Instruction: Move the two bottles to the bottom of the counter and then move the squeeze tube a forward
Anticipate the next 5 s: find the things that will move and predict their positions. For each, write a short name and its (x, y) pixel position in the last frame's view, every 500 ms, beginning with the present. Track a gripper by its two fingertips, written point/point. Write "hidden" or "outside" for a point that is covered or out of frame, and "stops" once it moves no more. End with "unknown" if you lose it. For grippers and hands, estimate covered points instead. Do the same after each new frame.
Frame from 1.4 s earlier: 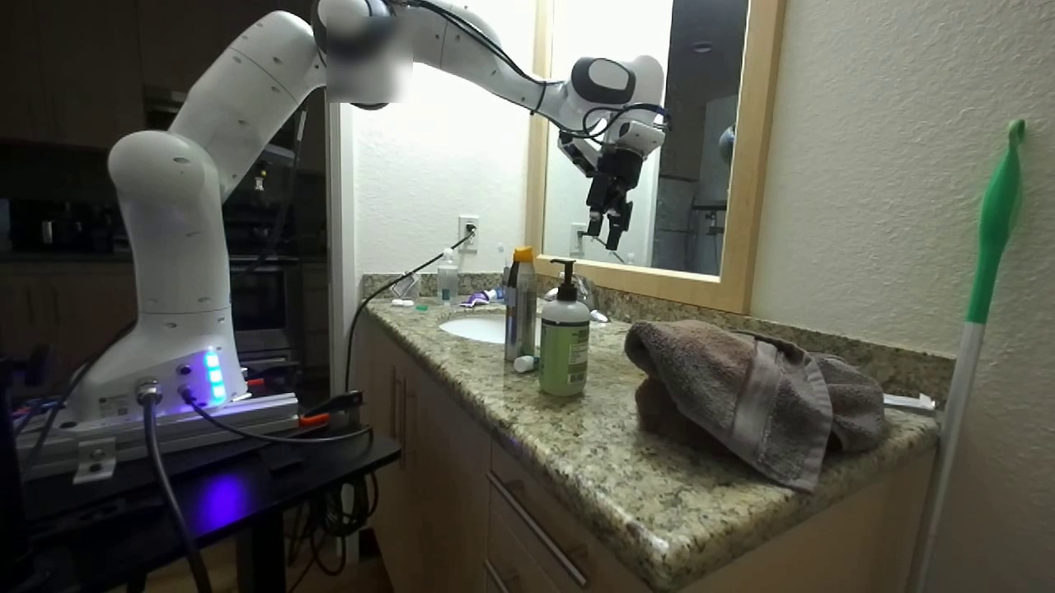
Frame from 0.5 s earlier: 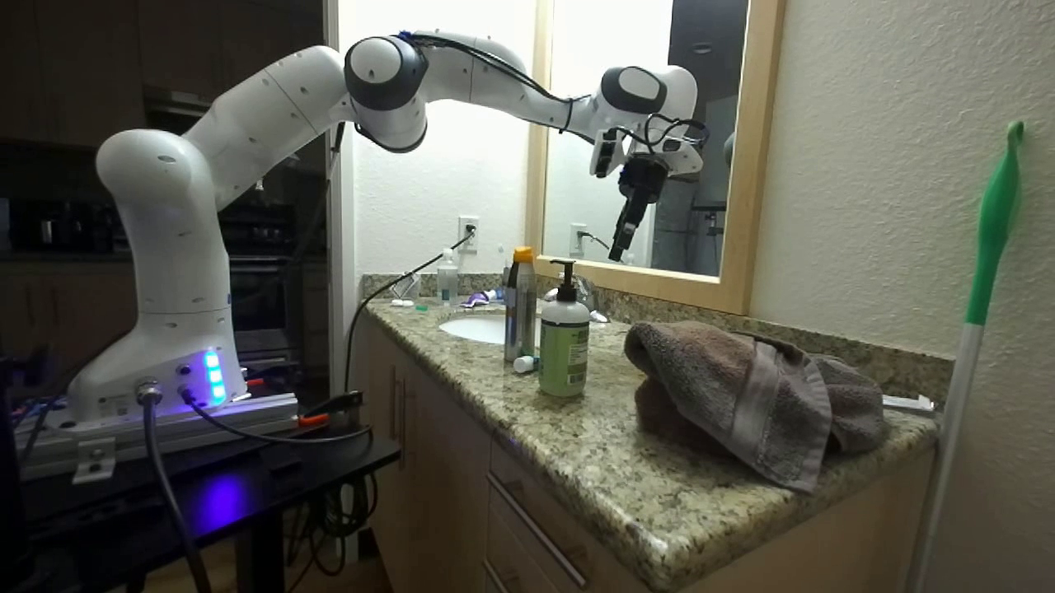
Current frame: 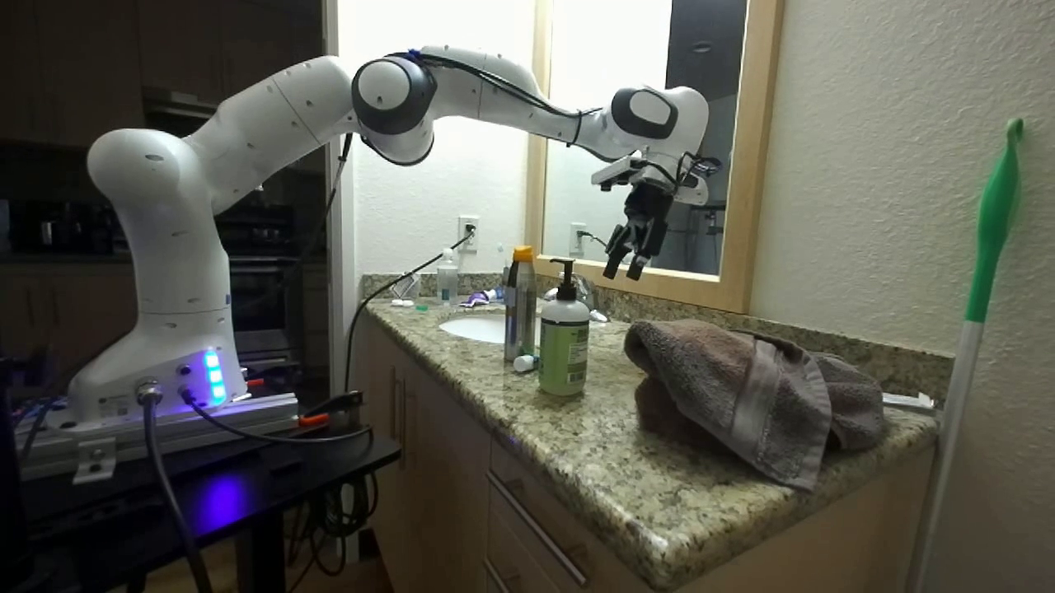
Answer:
gripper: (632, 281)/(609, 280) (630, 286)/(617, 286) (660, 297)/(636, 294) (686, 323)/(651, 318) (687, 328)/(651, 324) (689, 338)/(652, 336) (685, 354)/(648, 348) (677, 365)/(653, 361) (688, 371)/(668, 367) (681, 289)/(662, 287) (664, 230)/(643, 233)

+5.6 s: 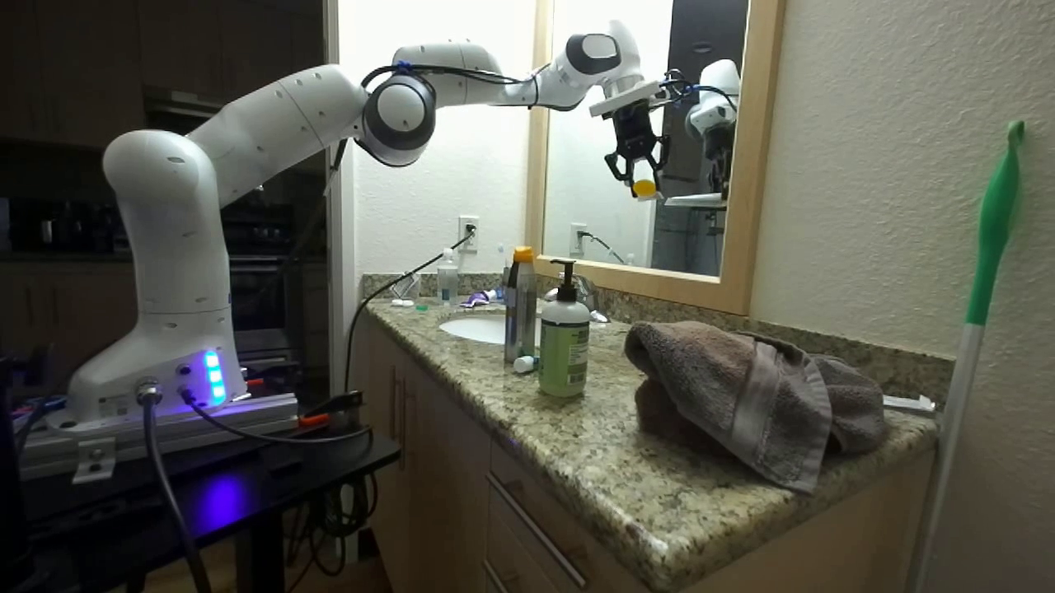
small bottle with yellow cap: (643, 180) (644, 188) (643, 239) (643, 242) (643, 242) (643, 242) (647, 247) (665, 303) hidden hidden hidden
gripper: (658, 191)/(637, 197) (659, 198)/(638, 204) (655, 251)/(635, 255) (655, 254)/(635, 258) (655, 254)/(635, 258) (655, 254)/(635, 258) (656, 255)/(636, 259) (674, 320)/(653, 320) (697, 364)/(680, 363) (698, 363)/(682, 362) (723, 367)/(716, 368)

